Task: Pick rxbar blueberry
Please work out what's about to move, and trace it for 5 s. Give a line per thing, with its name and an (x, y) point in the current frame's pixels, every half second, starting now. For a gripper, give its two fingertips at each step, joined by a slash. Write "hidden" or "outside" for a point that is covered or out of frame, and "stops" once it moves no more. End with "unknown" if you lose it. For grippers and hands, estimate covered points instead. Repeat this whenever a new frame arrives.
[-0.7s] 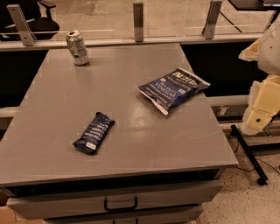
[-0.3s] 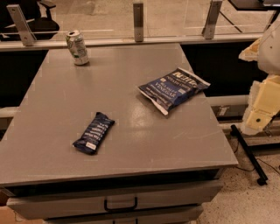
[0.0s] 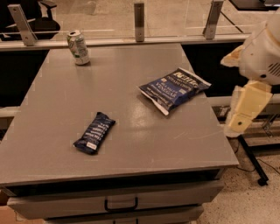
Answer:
dark blue RXBAR snack bar: (94, 133) (94, 133) (94, 133) (94, 133) (94, 133) (94, 133) (94, 133) (94, 133) (93, 132) (91, 126) (87, 110)
robot gripper: (230, 134)/(221, 63) (171, 139)/(163, 69) (147, 141)/(140, 73) (132, 145)/(129, 77) (101, 152)/(106, 84) (89, 153)/(101, 91) (84, 153)/(98, 101) (85, 151)/(96, 107) (86, 149)/(95, 113) (85, 142)/(92, 111) (82, 124)/(86, 95)

